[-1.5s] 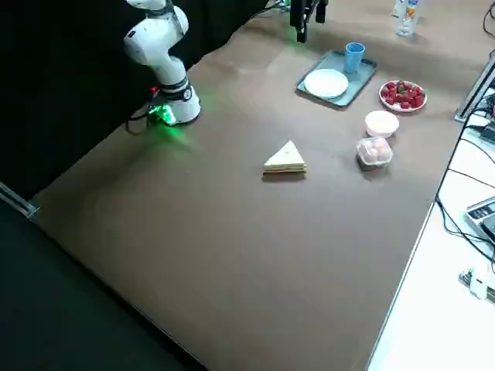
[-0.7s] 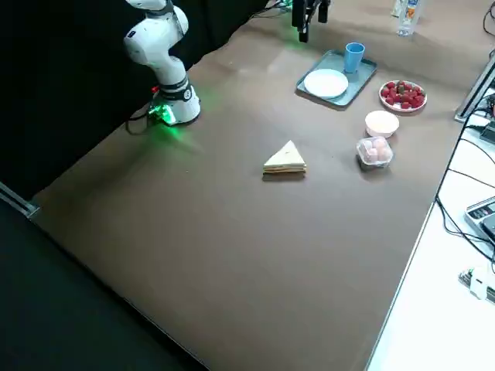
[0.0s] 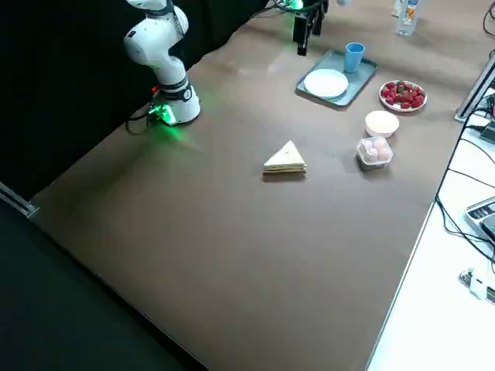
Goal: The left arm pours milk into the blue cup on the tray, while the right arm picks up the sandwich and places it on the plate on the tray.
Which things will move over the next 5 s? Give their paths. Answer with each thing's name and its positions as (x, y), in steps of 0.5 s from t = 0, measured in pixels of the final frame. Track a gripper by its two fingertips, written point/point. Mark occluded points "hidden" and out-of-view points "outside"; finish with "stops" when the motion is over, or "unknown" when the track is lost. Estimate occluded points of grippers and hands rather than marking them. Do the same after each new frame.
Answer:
triangular sandwich: (285, 159) (285, 159) (285, 159) (285, 159) (285, 159) (285, 159) (294, 144) (317, 106) (329, 80) (327, 73) (327, 75)
robot's left gripper: outside outside outside outside outside outside outside outside/(421, 1) outside/(421, 3) (402, 0)/(417, 5) (400, 0)/(414, 5)
robot's right gripper: (302, 57)/(314, 39) (297, 100)/(309, 81) (294, 131)/(302, 108) (285, 159)/(290, 133) (280, 170)/(284, 147) (278, 168)/(280, 152) (281, 157)/(281, 150) (310, 113)/(311, 107) (326, 80)/(328, 75) (322, 74)/(324, 70) (325, 76)/(326, 72)

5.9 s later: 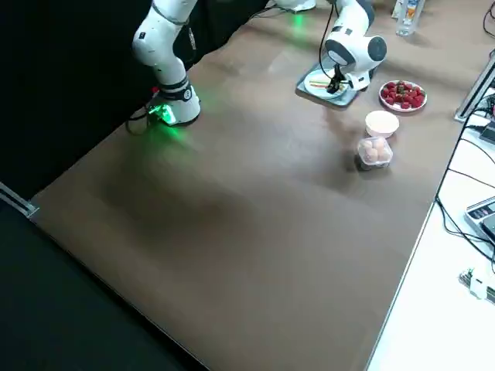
milk carton: (400, 5) hidden hidden hidden hidden hidden (371, 7) (368, 15) (366, 21) (365, 22) (368, 18)
robot's left gripper: (397, 4)/(411, 9) (405, 1)/(414, 3) outside outside outside outside (373, 10)/(381, 12) (367, 19)/(376, 21) (367, 24)/(376, 26) stops
robot's right gripper: (329, 86)/(336, 67) (334, 99)/(341, 78) (330, 99)/(341, 76) (327, 73)/(339, 51) (324, 63)/(336, 41) (315, 37)/(328, 16) (310, 34)/(321, 14) (310, 44)/(322, 24) (307, 46)/(320, 26) stops

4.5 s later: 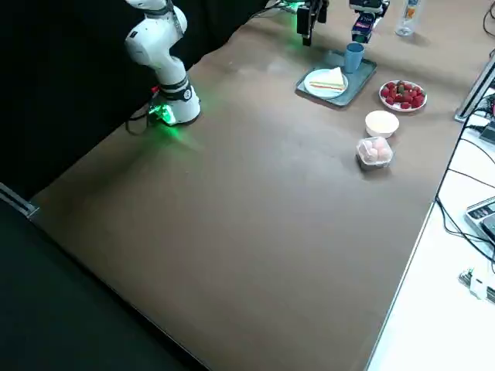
milk carton: (365, 22) (368, 18) (372, 14) hidden hidden hidden hidden hidden (398, 6) stops
robot's left gripper: (368, 24)/(376, 26) (367, 25)/(376, 27) (372, 19)/(380, 21) outside outside outside outside outside/(407, 2) (398, 5)/(406, 8) (395, 5)/(410, 10) outside
robot's right gripper: (307, 45)/(319, 25) (306, 46)/(319, 26) (306, 46)/(319, 26) (303, 45)/(316, 25) (299, 43)/(312, 23) (296, 43)/(309, 23) stops

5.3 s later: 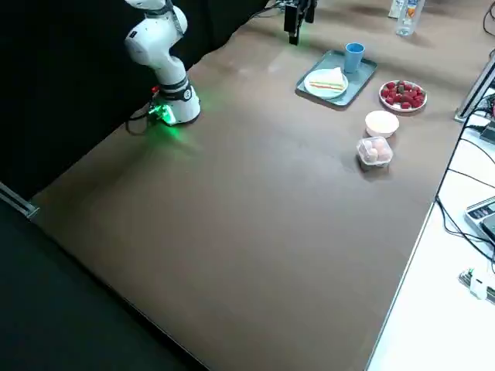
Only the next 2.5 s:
robot's right gripper: (294, 43)/(307, 24) (291, 46)/(305, 27) (286, 48)/(302, 29) (284, 49)/(300, 31) (283, 49)/(298, 30) (286, 43)/(302, 24)

